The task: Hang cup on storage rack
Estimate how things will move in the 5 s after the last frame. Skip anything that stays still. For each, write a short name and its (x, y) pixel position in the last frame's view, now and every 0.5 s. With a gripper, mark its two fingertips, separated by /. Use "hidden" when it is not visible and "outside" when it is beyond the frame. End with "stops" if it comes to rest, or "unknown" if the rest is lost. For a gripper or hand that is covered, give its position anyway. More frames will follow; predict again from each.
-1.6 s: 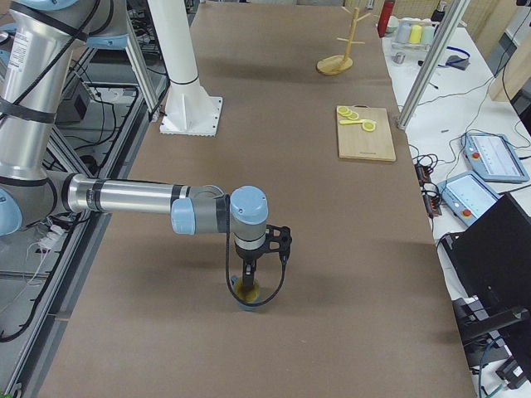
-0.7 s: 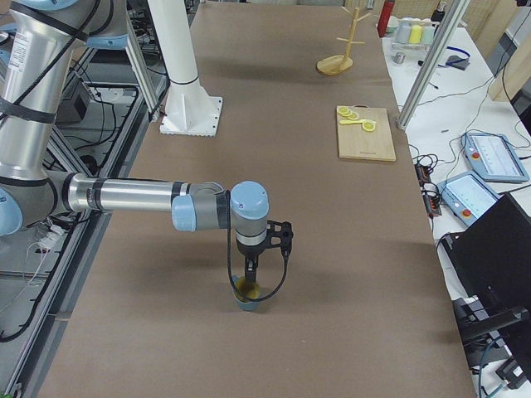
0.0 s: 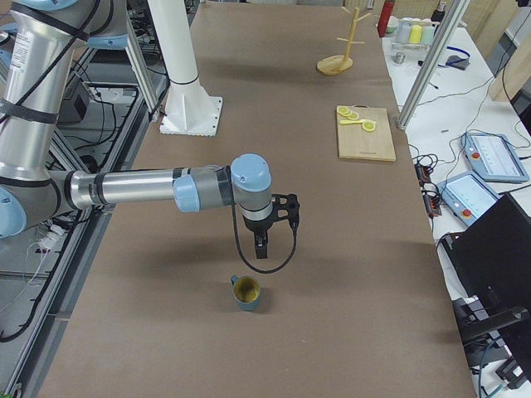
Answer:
blue cup with yellow interior: (246, 294) (246, 294) (246, 294) (246, 294) (246, 294) (247, 293) (248, 293) (259, 279) (272, 263) (284, 233) (297, 200)
robot's right gripper: (263, 228)/(264, 255) (256, 231)/(257, 259) (244, 265)/(246, 294) (239, 291)/(241, 320) (252, 290)/(253, 320) (247, 297)/(247, 324) (247, 305)/(247, 322) (255, 302)/(255, 304) (271, 273)/(271, 275) (284, 236)/(284, 237) (303, 201)/(302, 202)

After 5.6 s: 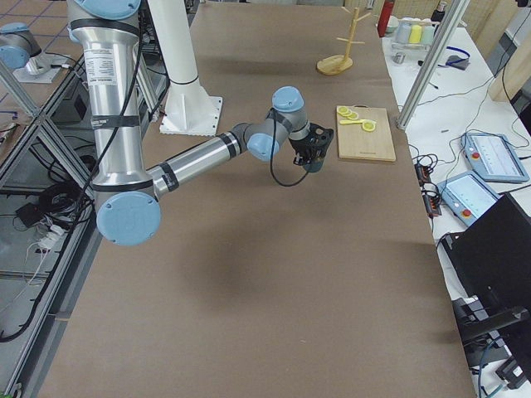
blue cup with yellow interior: (313, 159) (307, 144) (301, 128) (295, 113) stops
robot's left gripper: outside outside outside outside outside outside outside outside outside outside/(292, 2) (306, 16)/(296, 20)
robot's right gripper: (311, 163)/(310, 164) (303, 134)/(302, 134) (290, 119)/(290, 120) (287, 113)/(287, 114) (290, 109)/(289, 110) (290, 110)/(288, 112) (303, 107)/(291, 114) (307, 112)/(296, 124) (313, 136)/(309, 151) (313, 176)/(315, 195) (292, 220)/(295, 244)

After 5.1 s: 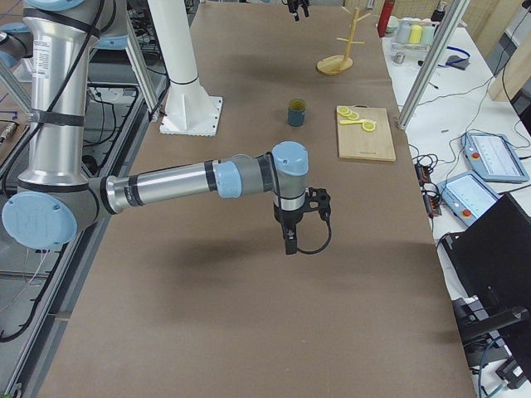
robot's left gripper: (306, 19)/(297, 23) (306, 48)/(297, 52) (309, 71)/(299, 75) (306, 87)/(295, 91) (303, 97)/(292, 101) (304, 103)/(294, 107) (304, 106)/(295, 109) (303, 108)/(296, 111) (300, 110)/(297, 111) stops
robot's right gripper: (288, 226)/(291, 251) (267, 256)/(267, 284) (261, 261)/(259, 290) stops

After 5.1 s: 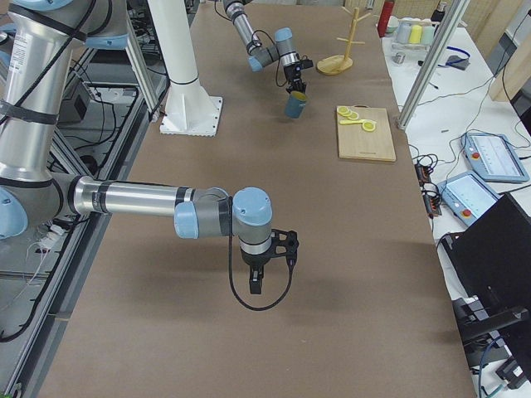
blue cup with yellow interior: (295, 104) (310, 89) (324, 73) (336, 58) (344, 46) (350, 37) (353, 31) (356, 26) stops
robot's left gripper: (301, 108)/(300, 108) (310, 97)/(309, 97) (321, 84)/(321, 84) (330, 70)/(330, 69) (335, 59)/(336, 59) (343, 52)/(343, 52) (346, 47)/(346, 46) (345, 41)/(346, 40) stops

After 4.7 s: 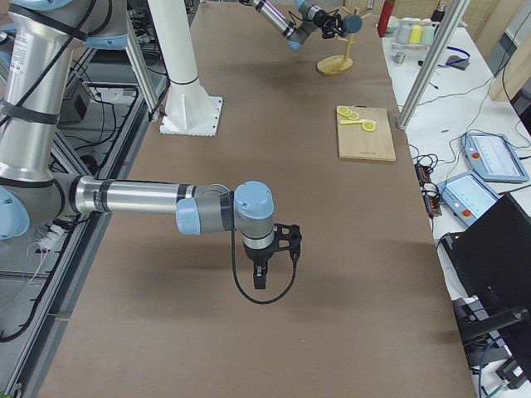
robot's left gripper: (341, 39)/(342, 38) (343, 39)/(343, 38) (343, 39)/(344, 38) (344, 39)/(344, 38) (343, 40)/(345, 38) (338, 44)/(347, 30) (332, 40)/(342, 22) (326, 32)/(334, 13) (319, 34)/(322, 18) (316, 37)/(314, 29) (317, 31)/(312, 32)

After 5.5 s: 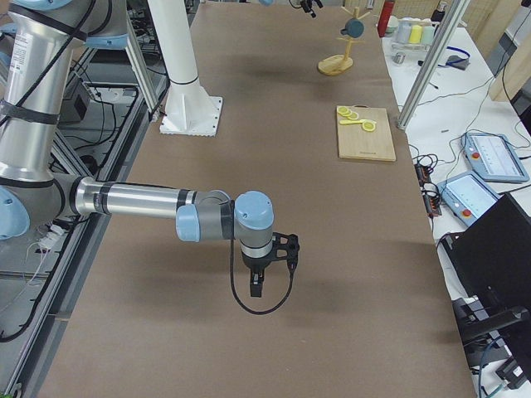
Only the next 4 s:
robot's left gripper: (321, 11)/(314, 20) outside/(314, 5) outside/(304, 5) outside/(293, 6) outside outside outside stops
robot's right gripper: (261, 264)/(258, 293) (260, 265)/(258, 293) (260, 265)/(258, 293) (260, 266)/(258, 294) (261, 265)/(259, 294) (260, 266)/(258, 294) (258, 269)/(255, 298) (253, 268)/(249, 297) (246, 276)/(240, 305)

